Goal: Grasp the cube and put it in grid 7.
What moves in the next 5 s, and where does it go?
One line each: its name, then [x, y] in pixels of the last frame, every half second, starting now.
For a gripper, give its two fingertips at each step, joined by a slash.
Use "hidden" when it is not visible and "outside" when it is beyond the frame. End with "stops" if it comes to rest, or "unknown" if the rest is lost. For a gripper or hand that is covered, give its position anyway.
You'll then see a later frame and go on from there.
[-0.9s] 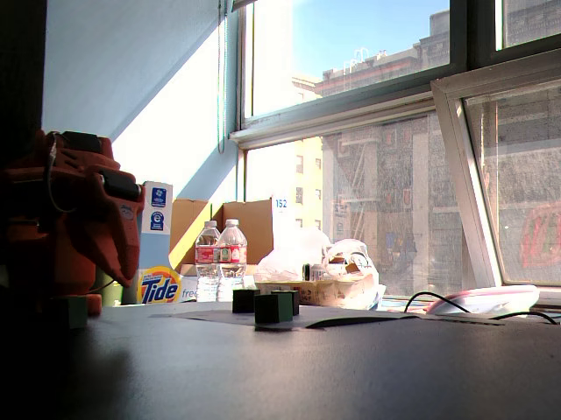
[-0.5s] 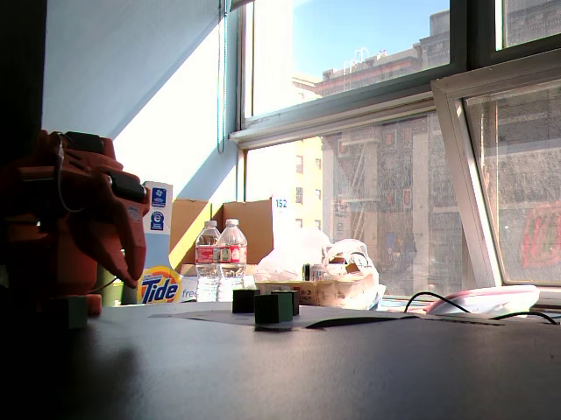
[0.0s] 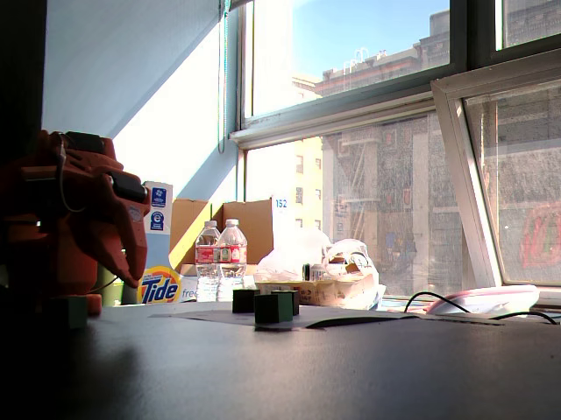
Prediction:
green cube: [65, 312] [65, 312] [65, 312] [65, 312] [65, 312] [65, 312] [63, 310] [88, 283] [242, 186] [282, 218] [293, 281]
red robot gripper: [133, 287]/[139, 282] [133, 287]/[139, 282] [136, 288]/[142, 282] [124, 261]/[130, 255] [72, 210]/[107, 199] [48, 272]/[121, 254] [38, 314]/[100, 301] [72, 293]/[107, 289] [231, 198]/[251, 187] [270, 227]/[288, 218] [280, 286]/[299, 281]

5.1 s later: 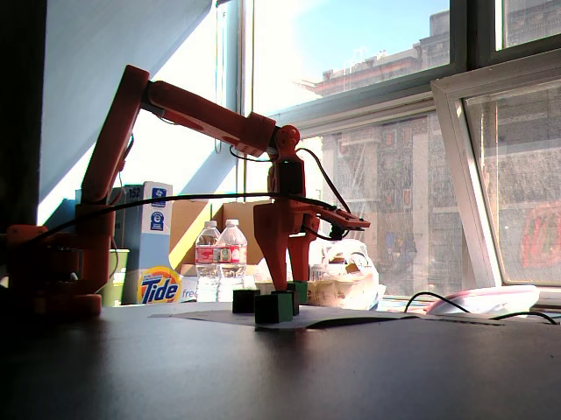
red robot gripper: [281, 298]/[302, 294] [295, 237]/[321, 227] [273, 218]/[299, 206] [199, 262]/[214, 253] [141, 298]/[146, 292] [142, 301]/[147, 295] stops

